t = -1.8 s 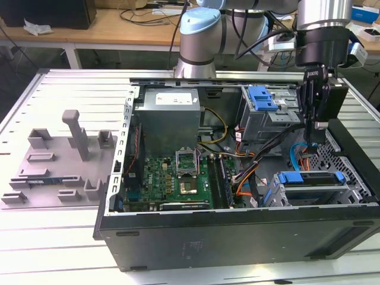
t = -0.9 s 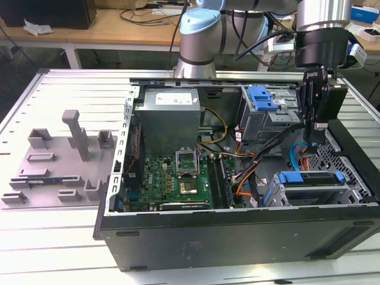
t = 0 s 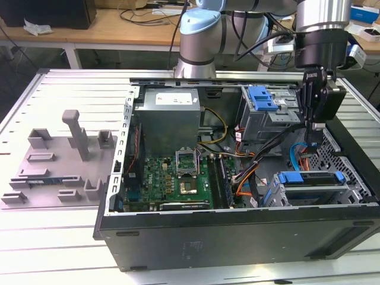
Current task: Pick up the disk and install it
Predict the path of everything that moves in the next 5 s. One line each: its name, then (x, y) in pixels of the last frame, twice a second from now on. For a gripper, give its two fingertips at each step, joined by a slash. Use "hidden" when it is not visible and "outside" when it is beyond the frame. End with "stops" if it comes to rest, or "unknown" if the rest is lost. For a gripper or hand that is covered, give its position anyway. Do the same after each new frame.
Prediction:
gripper: (313, 142)/(315, 143) (313, 142)/(315, 143) (314, 142)/(316, 143) (317, 141)/(318, 142) (320, 143)/(322, 144) (323, 145)/(325, 146) (326, 151)/(328, 152) (325, 151)/(327, 153) (325, 150)/(327, 151) (321, 144)/(323, 146) (323, 138)/(324, 140)

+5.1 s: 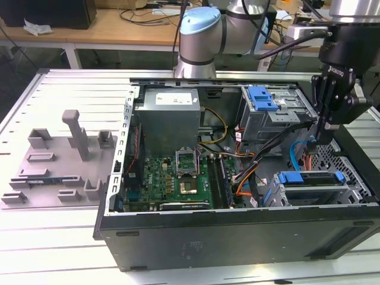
gripper: (322, 137)/(324, 139) (323, 139)/(325, 141) (325, 143)/(327, 146) (326, 145)/(328, 148) (327, 149)/(329, 151) (327, 152)/(329, 155) (326, 154)/(328, 157) (327, 157)/(328, 160) stops

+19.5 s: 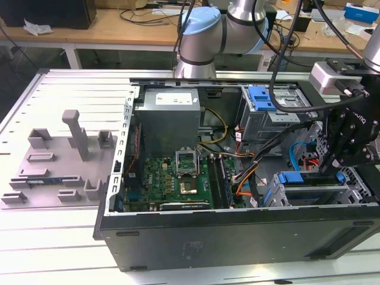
gripper: (327, 168)/(329, 171) (327, 169)/(328, 172) (326, 169)/(328, 172) (326, 169)/(328, 172) (326, 168)/(328, 172) (330, 165)/(332, 168) (329, 159)/(331, 163) stops

